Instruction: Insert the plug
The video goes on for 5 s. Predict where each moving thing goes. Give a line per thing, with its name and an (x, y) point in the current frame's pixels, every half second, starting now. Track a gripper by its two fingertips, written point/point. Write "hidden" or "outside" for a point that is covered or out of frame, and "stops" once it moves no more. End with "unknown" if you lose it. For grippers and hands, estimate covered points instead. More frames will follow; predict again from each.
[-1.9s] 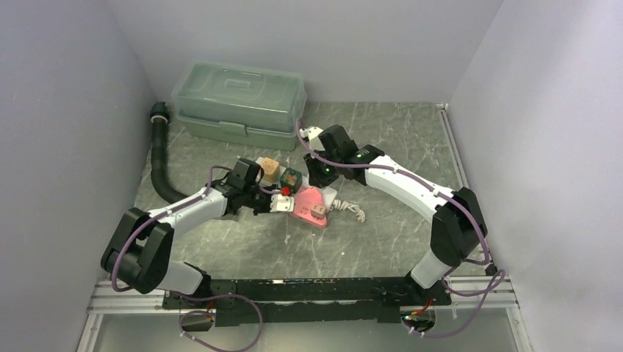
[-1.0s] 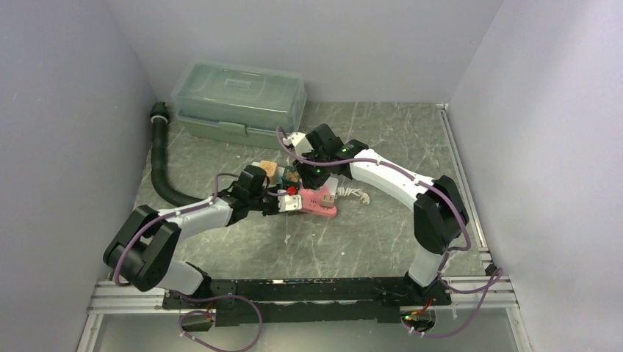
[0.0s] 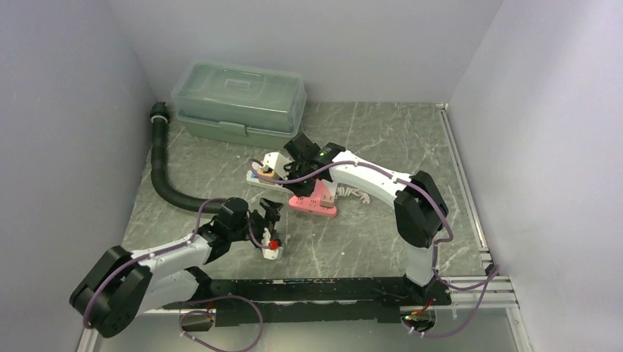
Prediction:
bundled white cord: (353, 194) (353, 194) (353, 194) (353, 193) (354, 191) (354, 190) (354, 190) (354, 187) (354, 185) stops
robot's left gripper: (283, 205)/(276, 230) (292, 213)/(289, 218) (297, 208)/(291, 217) (296, 203)/(292, 209) (295, 203)/(292, 208) stops

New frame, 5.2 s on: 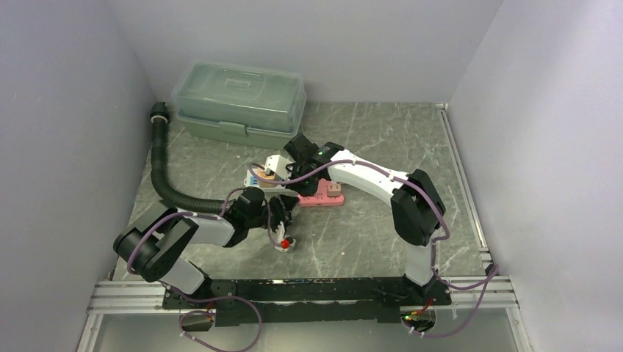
pink triangular socket: (320, 192) (320, 191) (320, 191) (318, 196) stops
bundled white cord: (353, 180) (353, 179) (353, 179) (353, 189) (353, 199) (353, 200) (352, 200) (353, 198) stops
robot's left gripper: (299, 199)/(297, 203) (304, 197)/(293, 213) (307, 198)/(296, 213) (304, 193)/(294, 210) (304, 194)/(295, 209) (296, 200)/(291, 207) (293, 195)/(285, 212) (292, 199)/(287, 210) (293, 200)/(288, 211) (293, 204)/(291, 209) (293, 202)/(291, 207)
robot's right gripper: (303, 194)/(304, 190) (308, 186)/(309, 182) (318, 163)/(320, 159) (328, 164)/(330, 161) (347, 184)/(350, 182) (329, 157)/(332, 154) (306, 175)/(308, 172) (306, 184)/(308, 181) (305, 184)/(308, 181) (307, 190)/(309, 186) (302, 196)/(304, 192)

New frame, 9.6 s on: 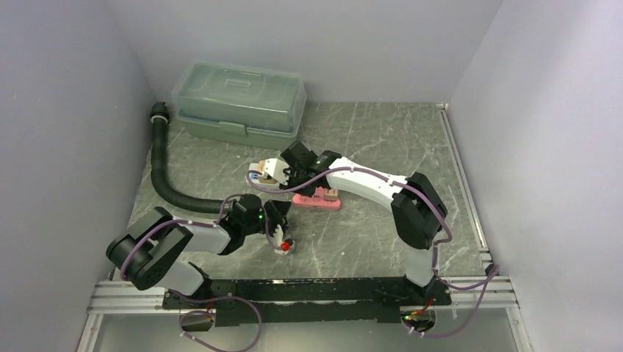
robot's left gripper: (291, 203)/(291, 204) (292, 201)/(292, 202) (285, 201)/(285, 201) (275, 201)/(272, 212) (262, 213)/(260, 220) (255, 220)/(254, 223) (253, 216)/(251, 224) (240, 200)/(242, 211) (243, 201)/(244, 210) (244, 198)/(245, 206) (244, 198)/(245, 205)
robot's right gripper: (302, 192)/(303, 188) (302, 194)/(303, 190) (302, 201)/(303, 197) (302, 202)/(303, 198) (302, 204)/(303, 199) (302, 207)/(303, 203) (303, 206)/(304, 202) (303, 206)/(304, 201) stops

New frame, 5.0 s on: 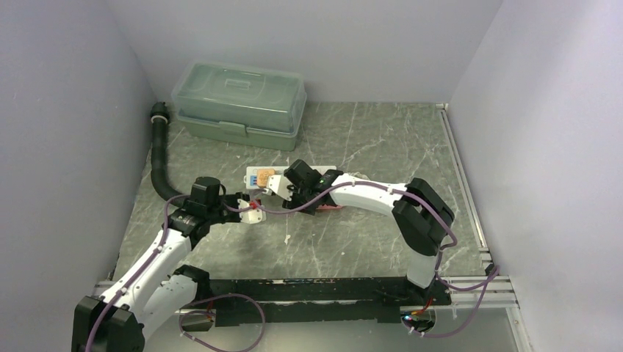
robot's left gripper: (244, 198)/(245, 205) (244, 198)/(245, 204) (244, 199)/(245, 205) (244, 197)/(245, 204) (234, 176)/(244, 202) (246, 164)/(256, 189) (264, 150)/(268, 177) (271, 159)/(271, 185) (274, 165)/(272, 181) stops

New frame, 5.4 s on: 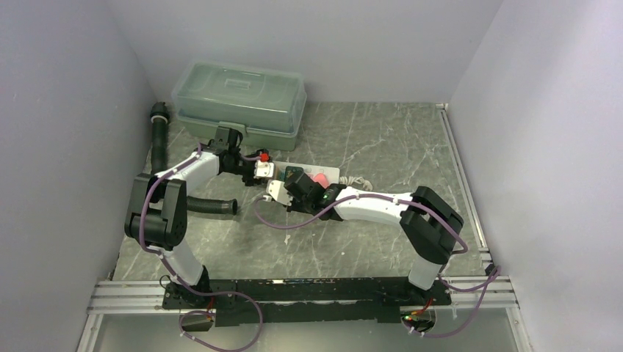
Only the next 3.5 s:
robot's left gripper: (274, 166)/(272, 182) (274, 167)/(272, 183) (273, 163)/(270, 189) (240, 135)/(249, 159) (210, 167)/(231, 181) (201, 175)/(223, 177) (209, 174)/(231, 178) (205, 172)/(229, 175)
robot's right gripper: (306, 202)/(307, 197) (307, 209)/(310, 197) (305, 205)/(314, 178) (343, 146)/(370, 132) (395, 161)/(422, 166) (407, 171)/(433, 180) stops

